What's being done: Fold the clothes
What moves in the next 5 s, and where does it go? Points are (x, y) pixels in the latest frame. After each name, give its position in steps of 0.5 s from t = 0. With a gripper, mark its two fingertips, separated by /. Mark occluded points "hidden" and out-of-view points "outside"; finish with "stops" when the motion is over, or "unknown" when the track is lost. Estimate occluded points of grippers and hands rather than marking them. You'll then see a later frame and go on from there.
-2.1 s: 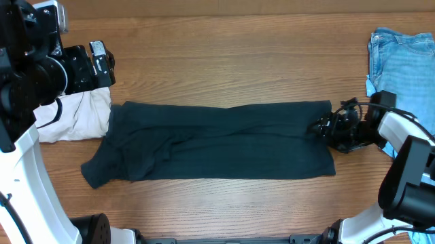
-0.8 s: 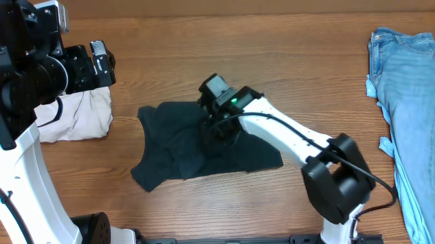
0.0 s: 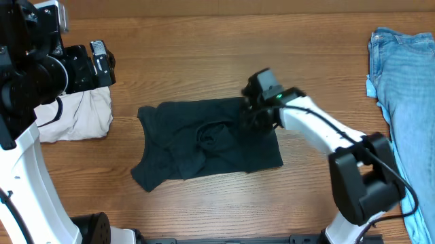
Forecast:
dark T-shirt: (206, 140) (206, 140) (207, 140) (207, 140) (208, 140) (202, 139) (188, 136) (183, 135) (191, 138) (191, 139) (200, 137)
robot's left gripper: (64, 70)/(111, 59) (64, 70)/(111, 59) (64, 70)/(111, 59) (88, 114)/(121, 99) (137, 137)/(161, 127) (164, 144)/(180, 137) (134, 147)/(135, 147) (190, 132)/(192, 133) (190, 97)/(210, 96) (115, 102)/(134, 94) (114, 100)/(134, 92)
robot's right gripper: (236, 131)/(236, 131) (220, 133)/(220, 133) (189, 127)/(193, 127) (243, 112)/(258, 116) (256, 117)/(273, 123) (256, 117)/(273, 123) (266, 114)/(284, 117) (267, 115)/(285, 119) (265, 120)/(282, 124) (172, 153)/(197, 152) (218, 150)/(237, 150)

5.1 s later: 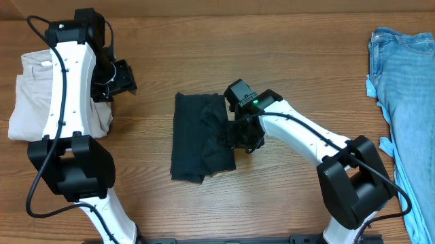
dark T-shirt: (202, 137) (202, 137) (203, 137) (204, 137) (205, 137) (215, 137) (217, 133) (196, 120) (185, 118) (177, 119) (168, 120)
robot's left gripper: (114, 100)/(134, 93) (114, 99)/(135, 93) (113, 99)/(136, 92) (113, 100)/(136, 93) (121, 100)/(147, 93) (167, 136)/(192, 130) (213, 140)/(214, 139) (184, 126)/(186, 125) (165, 104)/(166, 103) (162, 110)/(164, 109) (121, 128)/(152, 120)
robot's right gripper: (226, 148)/(242, 148) (201, 160)/(201, 160) (197, 138)/(197, 138) (255, 109)/(255, 109) (248, 166)/(248, 166) (246, 148)/(249, 147) (246, 149)/(250, 148) (253, 151)/(257, 150) (244, 148)/(248, 147) (236, 141)/(241, 140) (231, 139)/(236, 139)

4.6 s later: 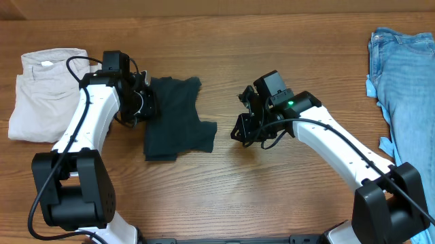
dark T-shirt: (175, 119) (166, 121) (168, 122) (202, 123) (203, 124) (204, 125) (205, 128) (157, 103) (88, 81) (65, 83) (65, 87)
robot's left gripper: (156, 114)/(157, 113) (110, 133)/(141, 122) (114, 115)/(139, 99) (114, 113)/(139, 100) (139, 135)/(162, 124) (157, 135)/(176, 117) (183, 123)/(189, 119) (155, 84)/(156, 83) (47, 78)/(48, 78) (5, 110)/(29, 89) (52, 125)/(53, 124)
robot's right gripper: (233, 139)/(237, 138) (224, 134)/(229, 134) (173, 148)/(173, 148) (253, 121)/(255, 121) (201, 126)/(201, 126) (202, 139)/(202, 139) (203, 139)/(203, 139) (246, 100)/(247, 100) (248, 105)/(248, 105) (252, 115)/(252, 115) (251, 114)/(252, 114)

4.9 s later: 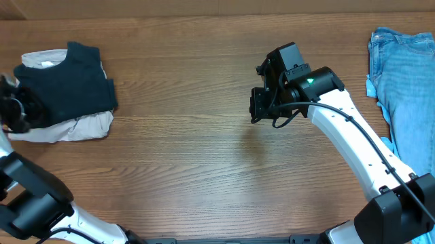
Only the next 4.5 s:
robot's left gripper: (45, 108)/(45, 108) (29, 114)/(30, 112) (78, 130)/(126, 130) (80, 126)/(127, 126) (80, 125)/(126, 125) (80, 125)/(126, 125) (79, 129)/(127, 132) (118, 132)/(158, 142) (134, 149)/(169, 159) (134, 149)/(169, 160)
robot's right gripper: (251, 113)/(252, 113) (251, 113)/(252, 113) (293, 88)/(330, 88) (289, 125)/(325, 124) (297, 167)/(331, 159) (286, 174)/(316, 165) stops

